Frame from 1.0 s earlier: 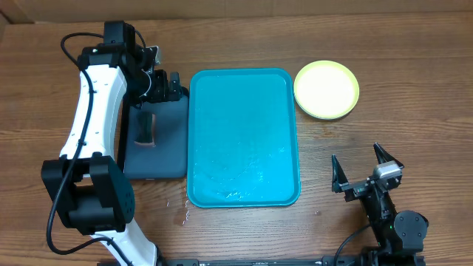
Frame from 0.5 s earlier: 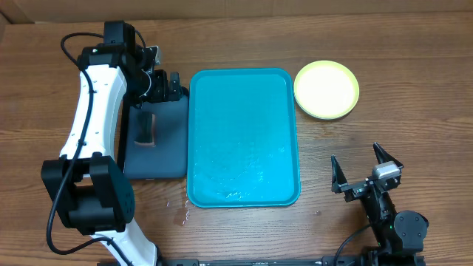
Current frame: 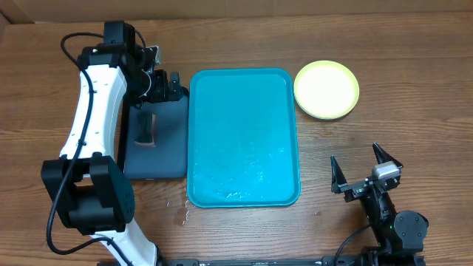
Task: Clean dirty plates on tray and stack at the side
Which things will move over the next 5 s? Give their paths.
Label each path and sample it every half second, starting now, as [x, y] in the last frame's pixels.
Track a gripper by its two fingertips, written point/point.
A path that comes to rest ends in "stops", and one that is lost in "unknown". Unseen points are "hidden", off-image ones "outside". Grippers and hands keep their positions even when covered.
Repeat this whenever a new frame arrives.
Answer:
robot's left gripper: [149, 99]/[182, 94] [156, 98]/[189, 95] [156, 78]/[196, 82] [114, 104]/[169, 117] [121, 155]/[171, 166] [102, 148]/[159, 160] [100, 153]/[160, 163] [124, 144]/[173, 153] [129, 151]/[170, 152] [118, 160]/[157, 153] [118, 161]/[157, 153]

